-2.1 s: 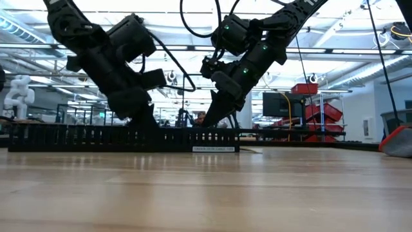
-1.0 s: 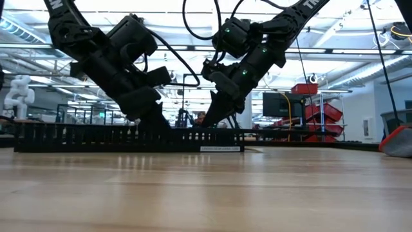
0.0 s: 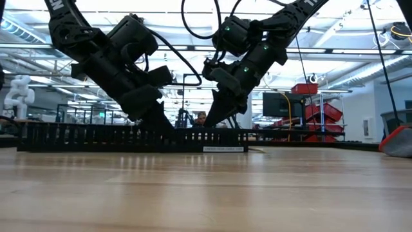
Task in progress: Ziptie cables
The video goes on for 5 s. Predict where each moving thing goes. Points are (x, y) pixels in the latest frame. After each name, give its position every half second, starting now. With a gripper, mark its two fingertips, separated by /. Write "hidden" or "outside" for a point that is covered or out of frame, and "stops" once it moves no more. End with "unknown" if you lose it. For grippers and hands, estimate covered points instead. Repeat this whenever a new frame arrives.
black slotted cable tray: (133, 139) (133, 139) (134, 139) (135, 139) (138, 139) (141, 139) (144, 139) (144, 139) (142, 139) (134, 139) (129, 139)
thick black cable: (184, 133) (184, 133) (184, 133) (184, 133) (187, 133) (193, 133) (198, 133) (198, 133) (196, 133) (184, 133) (176, 133)
thin yellow and black wires: (154, 146) (155, 146) (155, 146) (156, 146) (158, 146) (161, 146) (163, 146) (163, 146) (162, 146) (156, 146) (152, 146)
robot's left gripper: (175, 139)/(177, 141) (177, 136)/(180, 138) (176, 137)/(179, 139) (176, 136)/(179, 138) (178, 135)/(181, 137) (179, 137)/(182, 136) (174, 122)/(178, 125) (183, 119)/(185, 120) (187, 127)/(190, 128) (188, 129)/(189, 127) (184, 106)/(187, 102)
robot's right gripper: (208, 137)/(208, 137) (203, 134)/(203, 134) (201, 127)/(201, 127) (207, 128)/(207, 128) (207, 129)/(207, 129) (206, 133)/(206, 133) stops

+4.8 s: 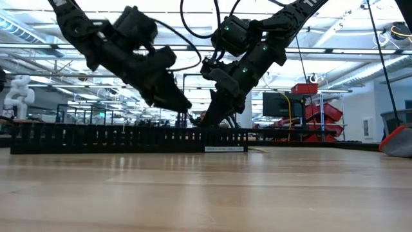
black slotted cable tray: (129, 139) (129, 139) (129, 139) (131, 139) (131, 139) (129, 139) (124, 139) (114, 139) stops
thick black cable: (176, 133) (176, 133) (176, 133) (177, 133) (177, 133) (176, 133) (171, 133) (164, 133) (162, 133) (163, 133) (167, 133)
thin yellow and black wires: (152, 146) (152, 146) (152, 146) (153, 146) (153, 146) (151, 146) (146, 146) (138, 146) stops
robot's left gripper: (187, 111)/(190, 106) (178, 111)/(185, 110) (182, 122)/(189, 122) (182, 133)/(189, 134) (185, 134)/(190, 134) (183, 134)/(189, 135) (178, 140)/(184, 141) (175, 142)/(181, 143) (162, 109)/(166, 104) (146, 133)/(151, 135) (154, 136)/(160, 140)
robot's right gripper: (206, 133)/(206, 133) (206, 133)/(206, 133) (206, 133)/(206, 133) (206, 133)/(206, 133) (205, 134)/(205, 134) (198, 139)/(198, 139) (195, 137)/(195, 137) (181, 139)/(181, 139) stops

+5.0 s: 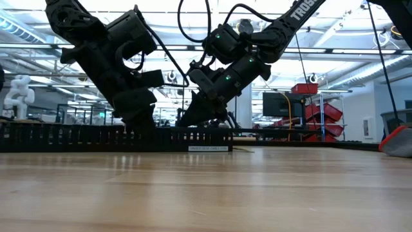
black slotted cable tray: (115, 139) (122, 139) (123, 139) (123, 139) (123, 139) (122, 139) (122, 139) (123, 139) (130, 136) (143, 132) (144, 133)
thick black cable: (167, 133) (174, 133) (174, 133) (175, 133) (175, 133) (173, 133) (173, 133) (174, 133) (185, 130) (202, 125) (205, 126)
thin yellow and black wires: (139, 146) (144, 146) (145, 146) (145, 146) (145, 146) (144, 146) (145, 146) (146, 146) (154, 143) (167, 139) (167, 140)
robot's left gripper: (154, 136)/(160, 140) (160, 134)/(163, 139) (162, 135)/(165, 140) (162, 134)/(165, 139) (164, 138)/(169, 142) (165, 138)/(168, 140) (167, 137)/(170, 139) (168, 137)/(171, 140) (171, 136)/(172, 139) (177, 130)/(176, 135) (183, 128)/(182, 130)
robot's right gripper: (184, 140)/(184, 140) (184, 141)/(184, 141) (181, 142)/(181, 142) (182, 143)/(182, 143) (182, 143)/(182, 143) (181, 143)/(181, 143) (178, 141)/(178, 141) (172, 136)/(172, 136) (168, 109)/(168, 109) (205, 96)/(205, 96) (208, 100)/(207, 100)

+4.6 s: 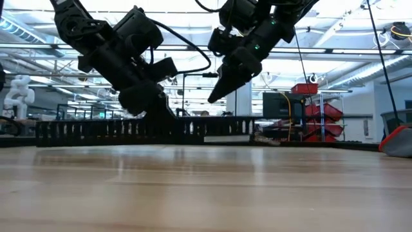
black slotted cable tray: (145, 131) (144, 134) (142, 136) (140, 139) (143, 139) (138, 139) (131, 139) (125, 139) (122, 139) (121, 139) (117, 139)
thick black cable: (206, 124) (205, 127) (205, 130) (204, 133) (207, 133) (200, 133) (189, 133) (181, 133) (177, 133) (176, 133) (172, 133)
thin yellow and black wires: (169, 138) (166, 140) (163, 143) (160, 146) (162, 146) (158, 146) (151, 146) (146, 146) (144, 146) (142, 146) (138, 146)
robot's left gripper: (181, 127)/(180, 131) (182, 128)/(181, 131) (161, 128)/(159, 133) (154, 131)/(151, 139) (155, 131)/(153, 137) (158, 130)/(156, 135) (158, 130)/(157, 135) (152, 134)/(151, 139) (153, 133)/(152, 138) (151, 135)/(150, 140) (148, 108)/(148, 114)
robot's right gripper: (208, 99)/(208, 99) (207, 99)/(206, 99) (190, 121)/(190, 120) (183, 116)/(184, 116) (186, 123)/(186, 123) (182, 127)/(182, 127) (177, 134)/(177, 134) (177, 134)/(177, 134) (169, 140)/(169, 140) (163, 140)/(163, 140) (163, 140)/(163, 140)

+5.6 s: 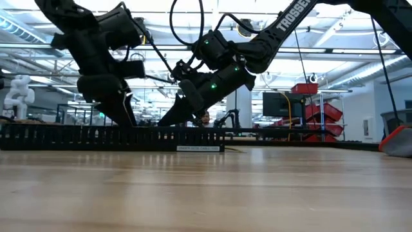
robot's left gripper: (134, 126)/(130, 129) (142, 106)/(141, 102) (136, 128)/(135, 120) (140, 126)/(138, 120) (141, 144)/(139, 142) stops
robot's right gripper: (162, 140)/(162, 140) (163, 141)/(163, 141) (163, 141)/(163, 141) (162, 140)/(162, 140) (162, 140)/(162, 140) (162, 141)/(162, 141) (159, 137)/(159, 137) (146, 140)/(146, 140) (146, 132)/(146, 132) (145, 126)/(146, 127) (143, 122)/(147, 123)

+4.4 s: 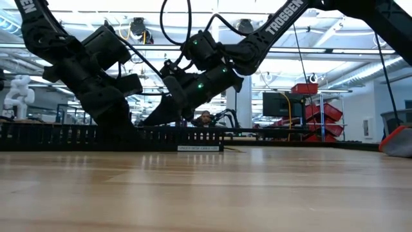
black slotted cable tray: (108, 139) (108, 139) (109, 139) (109, 139) (109, 139) (113, 139) (132, 139) (138, 140) stops
thick black cable: (164, 133) (164, 133) (164, 133) (164, 133) (164, 133) (171, 133) (201, 132) (218, 132) (215, 132) (211, 132) (209, 132)
thin yellow and black wires: (131, 146) (131, 146) (132, 146) (132, 146) (132, 146) (138, 146) (156, 148) (165, 149) stops
robot's left gripper: (142, 142)/(141, 142) (142, 142)/(141, 142) (141, 143)/(139, 142) (142, 142)/(140, 142) (143, 141)/(140, 142) (144, 141)/(140, 141) (153, 150)/(145, 151) (158, 146)/(148, 145) (160, 145)/(151, 145) (161, 144)/(153, 144) (162, 143)/(155, 143)
robot's right gripper: (146, 128)/(146, 128) (143, 123)/(146, 124) (156, 115)/(160, 117) (164, 122)/(165, 122) (172, 81)/(172, 81) (211, 91)/(211, 91) (181, 99)/(181, 99) (183, 118)/(183, 118) (184, 127)/(184, 127) (183, 130)/(183, 130) (174, 136)/(174, 136)

